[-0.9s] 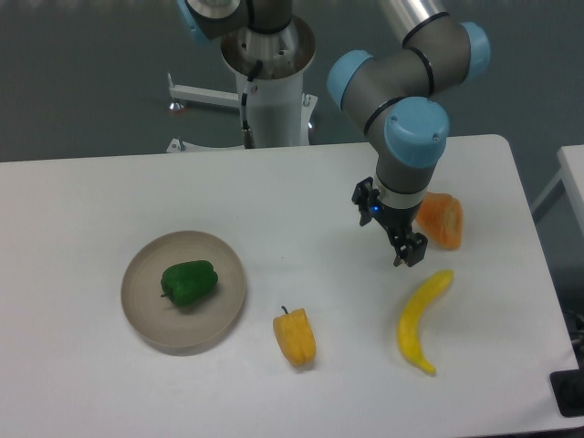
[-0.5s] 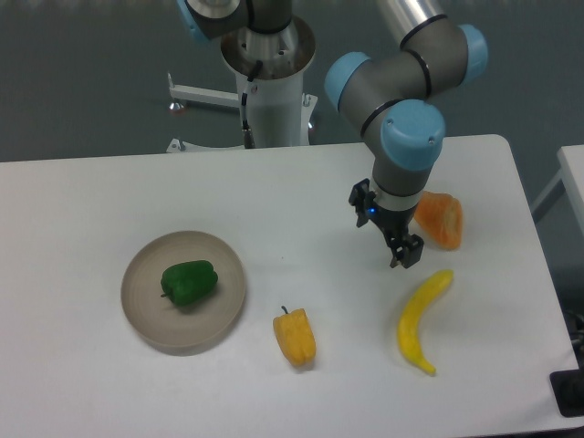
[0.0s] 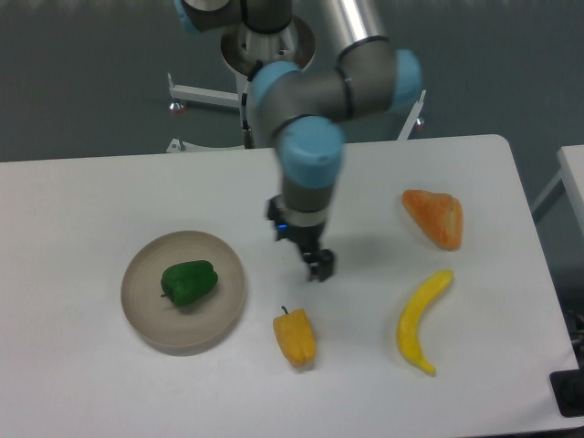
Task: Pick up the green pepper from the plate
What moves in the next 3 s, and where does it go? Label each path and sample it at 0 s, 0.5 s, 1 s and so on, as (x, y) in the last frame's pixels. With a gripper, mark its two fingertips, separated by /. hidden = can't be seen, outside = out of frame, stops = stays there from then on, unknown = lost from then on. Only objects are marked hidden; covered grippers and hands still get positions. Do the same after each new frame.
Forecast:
green pepper: (189, 282) (189, 282) (189, 282) (202, 268) (261, 238) (365, 217) (397, 229)
gripper: (320, 276)/(289, 239) (222, 285)/(191, 251) (201, 299)/(171, 266) (191, 281)/(189, 279) (254, 238)/(251, 236) (371, 212)/(370, 211) (402, 232)/(401, 230)

